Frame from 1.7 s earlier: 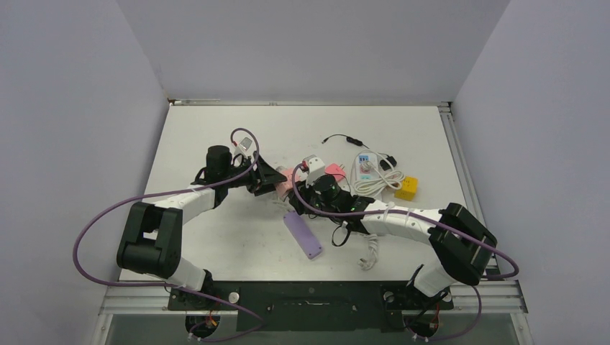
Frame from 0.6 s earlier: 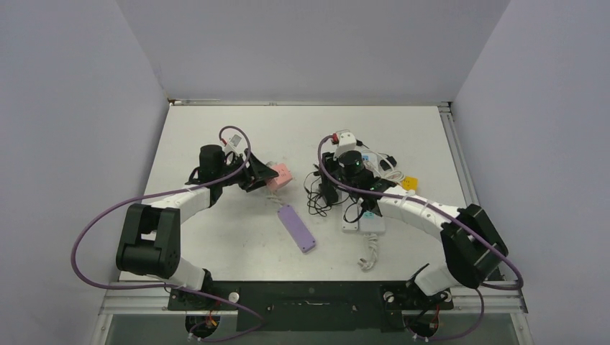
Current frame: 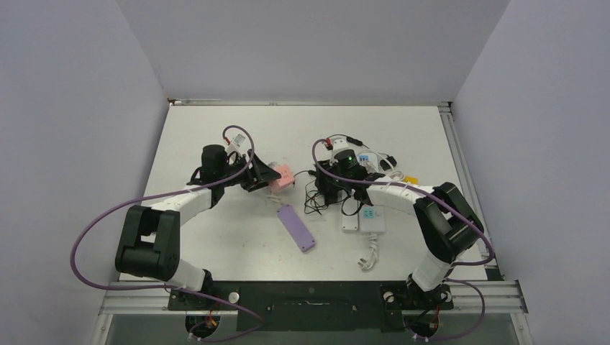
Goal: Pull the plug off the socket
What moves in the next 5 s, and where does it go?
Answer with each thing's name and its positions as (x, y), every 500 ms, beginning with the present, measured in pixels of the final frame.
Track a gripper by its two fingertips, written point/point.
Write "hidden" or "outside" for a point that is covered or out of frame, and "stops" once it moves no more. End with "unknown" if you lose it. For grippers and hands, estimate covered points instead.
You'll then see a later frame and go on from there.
pink cube socket: (282, 177) (284, 178) (288, 180) (292, 182) (304, 182) (310, 201) (309, 206) (307, 206) (305, 204) (293, 191) (281, 182)
purple power strip: (296, 228) (296, 228) (296, 232) (296, 238) (297, 242) (299, 267) (299, 274) (298, 275) (297, 275) (293, 266) (289, 257)
white plug with bundled cord: (274, 189) (275, 189) (279, 191) (283, 194) (292, 194) (288, 210) (284, 216) (282, 217) (281, 218) (273, 210) (264, 204)
robot's left gripper: (274, 181)/(280, 176) (275, 182)/(281, 177) (284, 186)/(290, 181) (286, 186)/(293, 182) (282, 179)/(293, 176) (283, 175)/(290, 182) (282, 193)/(285, 200) (289, 207)/(291, 212) (291, 207)/(291, 209) (278, 195)/(280, 196) (266, 190)/(268, 191)
robot's right gripper: (316, 184)/(330, 180) (309, 180)/(329, 171) (284, 198)/(301, 184) (284, 194)/(298, 185) (302, 193)/(312, 185) (310, 215)/(313, 205) (312, 216)/(312, 205) (311, 216)/(311, 204) (309, 214)/(308, 204) (307, 186)/(316, 177) (281, 187)/(296, 182)

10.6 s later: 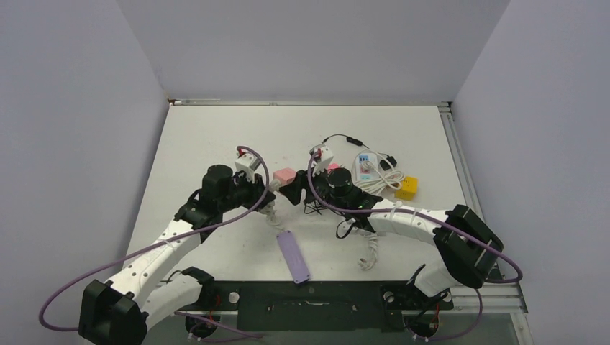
pink cube socket: (285, 179) (294, 181) (302, 183) (297, 189) stops
purple power strip: (294, 256) (298, 263) (301, 270) (302, 273) stops
white plug with bundled cord: (273, 205) (280, 209) (287, 213) (285, 218) stops
robot's left gripper: (273, 194)/(274, 195) (279, 198)/(281, 199) (264, 181)/(279, 187) (277, 192)/(287, 197) (284, 197)/(288, 199) stops
robot's right gripper: (282, 188)/(294, 182) (290, 193)/(301, 184) (297, 196)/(308, 188) (291, 201)/(303, 192) (291, 202)/(302, 193) (293, 199)/(305, 192) stops

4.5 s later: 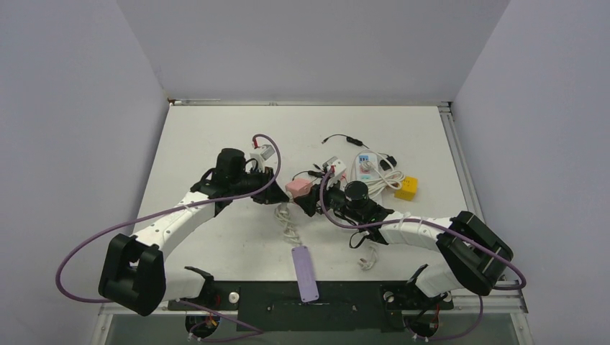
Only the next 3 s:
purple power strip: (305, 274) (305, 274) (305, 273) (297, 249) (287, 227) (286, 218) (287, 217)
white plug with bundled cord: (287, 218) (287, 218) (284, 215) (265, 203) (251, 188) (252, 180) (254, 178)
robot's left gripper: (286, 197)/(287, 198) (287, 196)/(289, 197) (282, 194)/(283, 195) (252, 180)/(254, 180) (239, 164)/(242, 163) (233, 175)/(251, 168) (215, 160)/(239, 154)
robot's right gripper: (296, 199)/(307, 190) (295, 197)/(307, 190) (300, 194)/(312, 190) (298, 194)/(310, 189) (296, 200)/(309, 195) (292, 201)/(309, 193) (292, 188)/(312, 176)

